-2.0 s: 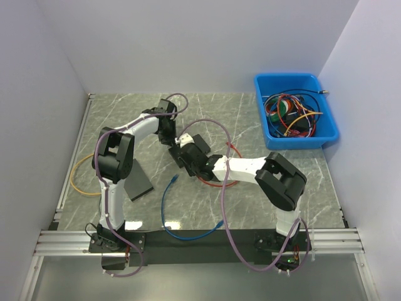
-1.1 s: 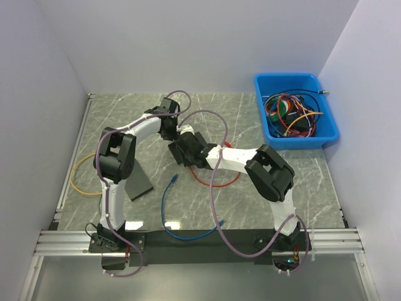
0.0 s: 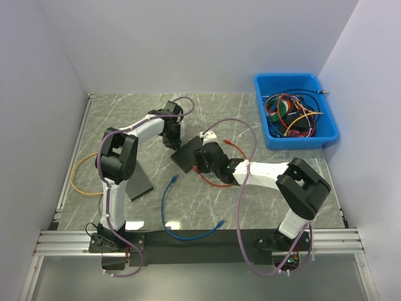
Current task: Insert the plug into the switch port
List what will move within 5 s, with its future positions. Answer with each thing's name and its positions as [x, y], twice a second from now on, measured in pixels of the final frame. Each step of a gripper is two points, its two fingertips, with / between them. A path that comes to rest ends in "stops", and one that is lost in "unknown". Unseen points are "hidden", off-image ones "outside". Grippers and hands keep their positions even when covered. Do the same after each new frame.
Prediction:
red ethernet cable: [226, 169] [226, 169] [224, 171] [223, 171] [226, 163] [218, 172] [215, 179] stops
robot's left gripper: [175, 149]/[179, 149] [175, 149]/[179, 149] [175, 150]/[179, 150] [175, 148]/[178, 148] [172, 145]/[175, 145] [171, 145]/[175, 145] [171, 147]/[183, 147] [162, 151]/[176, 151] [158, 151]/[172, 151] stops
robot's right gripper: [197, 164]/[206, 161] [193, 172]/[201, 168] [195, 174]/[196, 173] [194, 170]/[194, 170] [198, 161]/[199, 161] [188, 170]/[189, 169] [180, 171]/[188, 169] [159, 174]/[168, 172] [161, 187]/[170, 185] [164, 187]/[173, 186] [168, 187]/[178, 186]

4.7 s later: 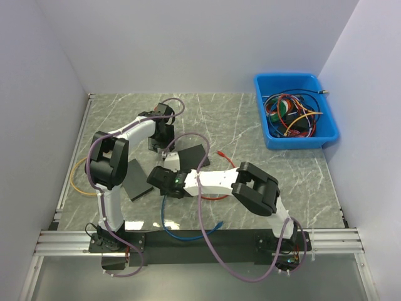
blue ethernet cable: [181, 218] [181, 218] [191, 226] [203, 235] [208, 233] [193, 211] [188, 199] [199, 195] [210, 192] [215, 190] [213, 189]
robot's left gripper: [157, 151]/[170, 151] [158, 151]/[170, 151] [156, 150]/[169, 149] [151, 135]/[162, 134] [172, 129]/[181, 129] [177, 129]/[184, 129] [174, 129]/[181, 129] [183, 133]/[190, 134] [188, 136]/[195, 138] stops
robot's right gripper: [166, 187]/[175, 186] [166, 187]/[176, 186] [170, 188]/[170, 188] [181, 197]/[181, 197] [187, 195]/[187, 195] [172, 179]/[172, 179] [173, 177]/[173, 177] [189, 165]/[189, 165] [194, 159]/[194, 159] [192, 158]/[192, 158] [190, 157]/[190, 157]

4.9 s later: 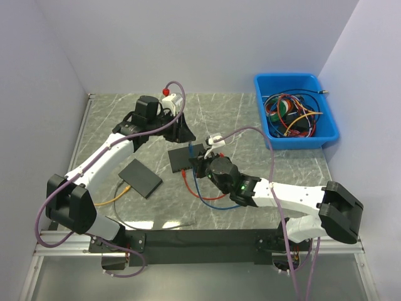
blue ethernet cable: [214, 189] [213, 186] [214, 185] [215, 184] [217, 184] [217, 184] [217, 184] [218, 185] [236, 193] [237, 200] [232, 195]
robot's left gripper: [189, 136]/[195, 138] [191, 137]/[194, 138] [193, 138]/[193, 138] [193, 138]/[193, 138] [193, 138]/[193, 138] [192, 138]/[193, 138] [192, 138]/[193, 138] [192, 138]/[193, 138] [170, 136]/[176, 136] [166, 137]/[171, 136] [167, 145]/[171, 144]
robot's right gripper: [191, 158]/[191, 158] [189, 155]/[189, 155] [190, 153]/[191, 153] [191, 146]/[196, 145] [189, 144]/[193, 143] [188, 144]/[192, 144] [188, 146]/[190, 145] [190, 146]/[191, 146] [208, 164]/[209, 164] [207, 182]/[208, 181] [197, 174]/[198, 174]

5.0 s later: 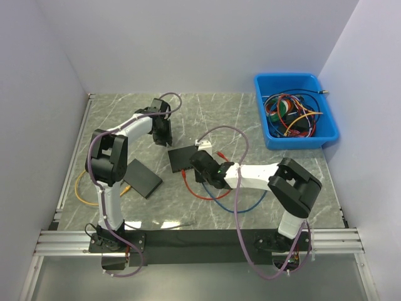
black network switch: [188, 158] [186, 159] [186, 159] [184, 158] [184, 155] [183, 154] [184, 154] [184, 154] [182, 152] [182, 150] [182, 149]
red ethernet cable: [212, 181] [219, 176] [218, 176] [217, 174] [216, 173] [215, 172] [215, 172] [215, 172] [214, 170] stops
blue ethernet cable: [232, 195] [231, 193] [231, 193] [230, 191] [228, 190] [228, 190] [228, 188] [229, 186] [227, 184] [226, 182] [226, 180]
robot's left gripper: [167, 145]/[171, 144] [169, 152]/[173, 152] [170, 146]/[175, 145] [174, 146]/[179, 145] [176, 144]/[181, 143] [176, 142]/[180, 142] [176, 142]/[181, 142] [177, 142]/[181, 142] [176, 140]/[180, 140] [177, 138]/[181, 138] [178, 137]/[182, 137]
robot's right gripper: [197, 174]/[198, 174] [197, 171]/[198, 171] [197, 171]/[198, 170] [195, 170]/[196, 170] [194, 170]/[195, 170] [194, 168]/[195, 168] [196, 167]/[197, 167] [195, 167]/[196, 166] [193, 164]/[194, 164] [191, 164]/[192, 164] [191, 160]/[192, 159]

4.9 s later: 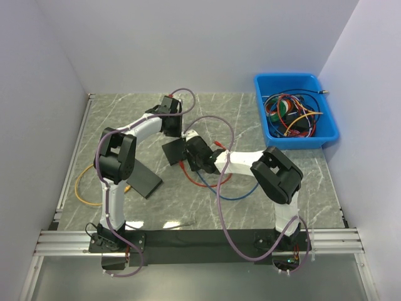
black network switch: [182, 150] [182, 146] [182, 145] [182, 144] [180, 142] stops
red ethernet cable: [213, 169] [214, 164] [214, 162] [214, 161] [213, 159] stops
blue ethernet cable: [226, 181] [226, 176] [226, 174] stops
robot's left gripper: [177, 137]/[182, 137] [178, 136]/[183, 136] [178, 136]/[183, 136] [178, 135]/[182, 136] [176, 134]/[181, 134] [172, 134]/[177, 134] [147, 141]/[160, 139] [137, 127]/[151, 123] [128, 148]/[142, 145] [127, 156]/[141, 155] [123, 156]/[138, 155]
robot's right gripper: [192, 163]/[192, 163] [193, 155]/[194, 155] [193, 157]/[194, 157] [192, 154]/[193, 154] [191, 152]/[192, 152] [185, 150]/[193, 147] [190, 140]/[200, 137] [193, 175]/[203, 169] [215, 189]/[224, 185] [226, 197]/[234, 191] [253, 187]/[261, 182]

